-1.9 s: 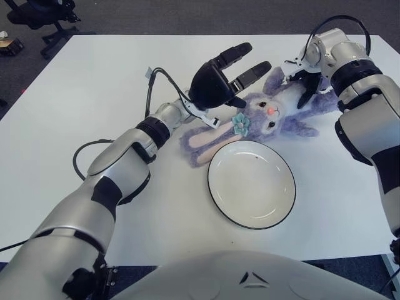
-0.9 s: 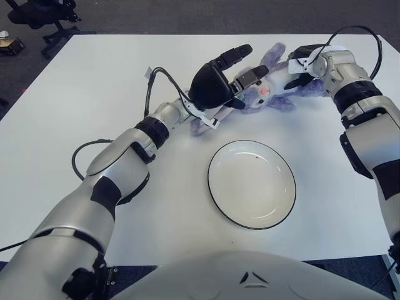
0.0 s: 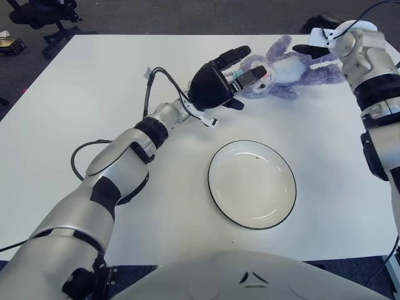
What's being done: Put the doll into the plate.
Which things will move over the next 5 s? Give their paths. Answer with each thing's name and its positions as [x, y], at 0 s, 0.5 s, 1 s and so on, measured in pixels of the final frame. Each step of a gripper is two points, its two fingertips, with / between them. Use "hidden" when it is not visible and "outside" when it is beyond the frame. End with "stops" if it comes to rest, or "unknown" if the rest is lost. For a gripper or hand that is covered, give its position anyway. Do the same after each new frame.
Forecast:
left gripper: [243, 107]/[266, 70] [242, 107]/[265, 71] [242, 108]/[264, 72] [241, 107]/[262, 72] [238, 102]/[250, 69] [220, 90]/[216, 62] [188, 83]/[180, 63] [182, 87]/[174, 71] [176, 91]/[168, 78] [179, 92]/[171, 80] [180, 93]/[172, 81]
right gripper: [292, 47]/[301, 31] [295, 47]/[302, 32] [292, 56]/[297, 41] [289, 66]/[290, 47] [282, 78]/[277, 47] [275, 85]/[266, 49] [268, 89]/[256, 49] [263, 91]/[250, 51] [258, 93]/[244, 54] [254, 95]/[241, 57] [251, 95]/[240, 60]

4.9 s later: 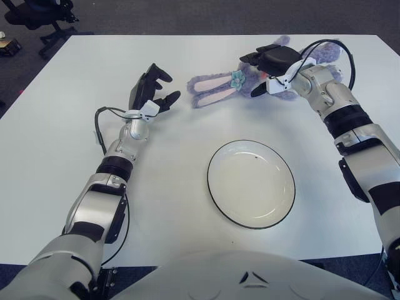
purple plush rabbit doll: [270, 74] [271, 73] [271, 72] [272, 72] [273, 72] [274, 72] [275, 73] [279, 76] [283, 79] [287, 82] [286, 82]
left gripper: [180, 92]/[172, 81] [181, 94]/[173, 81] [181, 95]/[173, 83] [181, 95]/[173, 84] [181, 95]/[173, 83] [182, 96]/[173, 84] [182, 97]/[174, 84] [182, 98]/[174, 85] stops
right gripper: [251, 95]/[240, 59] [248, 97]/[238, 64] [248, 97]/[240, 64] [248, 98]/[241, 65] [248, 98]/[241, 65] [250, 99]/[243, 67] [251, 99]/[244, 68] [254, 101]/[248, 71] [258, 102]/[252, 74] [261, 103]/[256, 76] [263, 98]/[258, 74]

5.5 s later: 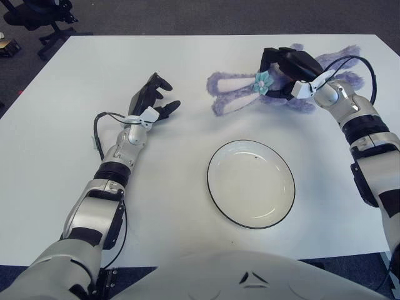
purple plush rabbit doll: [284, 82] [277, 84] [271, 86] [271, 89] [273, 91] [286, 89] [296, 91] [301, 100] [290, 109] stops
right gripper: [266, 93]/[261, 71] [266, 91]/[259, 67] [269, 94]/[258, 66] [276, 104]/[262, 70] [283, 109]/[264, 76] [286, 112]/[266, 81] [284, 114]/[264, 85] [281, 114]/[261, 88] [278, 115]/[259, 92] stops

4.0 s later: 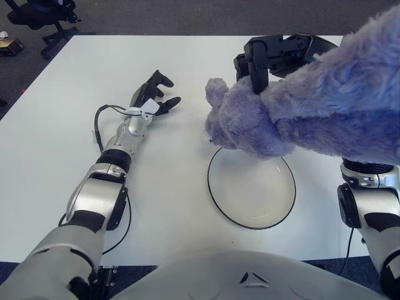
purple plush rabbit doll: [290, 109] [290, 109] [290, 110] [290, 111] [290, 111] [290, 111] [288, 109] [287, 117] [282, 118] [290, 115] [294, 120]
right gripper: [278, 115]/[259, 92] [278, 115]/[259, 93] [278, 116]/[259, 93] [278, 116]/[259, 94] [278, 116]/[258, 94] [278, 116]/[258, 94] [276, 115]/[256, 92] [283, 113]/[257, 86] [295, 114]/[266, 86] [301, 115]/[270, 91] [304, 117]/[272, 95]

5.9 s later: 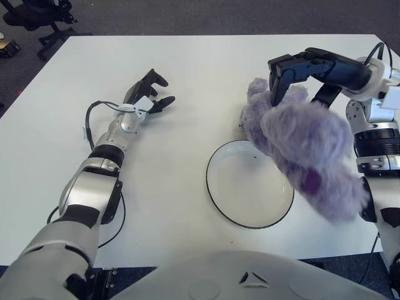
purple plush rabbit doll: [295, 139] [283, 152] [279, 158] stops
right gripper: [311, 120]/[274, 105] [320, 134]/[287, 117] [326, 142]/[295, 124] [324, 146]/[295, 126] [316, 124]/[295, 99] [308, 109]/[283, 81] [301, 112]/[264, 77] [300, 114]/[259, 74] [302, 120]/[258, 79] [304, 127]/[256, 87] [306, 132]/[258, 92]

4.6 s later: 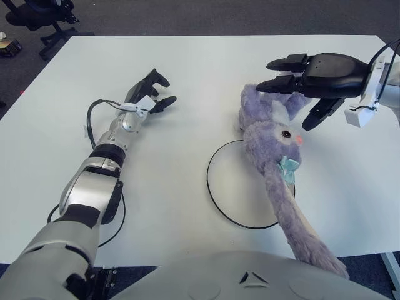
purple plush rabbit doll: [280, 158] [280, 158] [280, 158] [279, 158] [279, 157] [278, 156] [277, 155] [275, 153] [275, 152] [275, 152] [279, 152]
right gripper: [304, 128]/[256, 88] [307, 133]/[258, 93] [305, 137]/[258, 97] [303, 142]/[258, 101] [301, 146]/[258, 104] [298, 144]/[257, 103] [295, 143]/[256, 103] [292, 140]/[254, 102] [290, 138]/[253, 101] [284, 134]/[253, 100] [289, 132]/[259, 98]

